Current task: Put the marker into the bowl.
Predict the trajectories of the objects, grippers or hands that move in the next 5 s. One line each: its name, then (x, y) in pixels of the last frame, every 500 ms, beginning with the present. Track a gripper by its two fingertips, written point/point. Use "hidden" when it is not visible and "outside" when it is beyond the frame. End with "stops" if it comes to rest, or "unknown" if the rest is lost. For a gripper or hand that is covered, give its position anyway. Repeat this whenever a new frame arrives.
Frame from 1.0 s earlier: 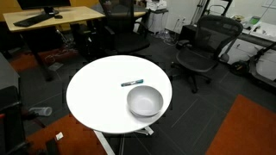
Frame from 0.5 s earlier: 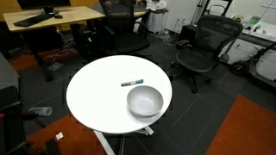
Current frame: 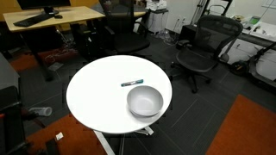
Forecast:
gripper: (6, 45)/outside (35, 43)/(29, 35) (72, 47)/(67, 39) (95, 60)/(92, 51) (110, 69)/(107, 60) (116, 75)/(114, 66) (122, 80)/(120, 70) (123, 80)/(121, 70) (127, 80)/(126, 70) (130, 81)/(128, 71) (132, 85)/(130, 75)

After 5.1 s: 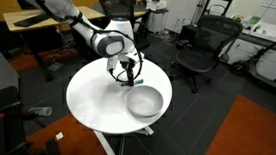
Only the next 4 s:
teal-capped marker: (132, 83) (132, 82) (135, 82) (138, 80) (138, 88) (140, 95) (143, 99) (145, 102) (144, 103)
gripper: (132, 85)/(131, 77) (133, 84)/(133, 81) (137, 84)/(136, 82) (139, 81)/(139, 78) (139, 90)/(139, 88) (140, 98)/(141, 95) (143, 102)/(144, 99) (148, 102)/(149, 98) (149, 101)/(153, 90)

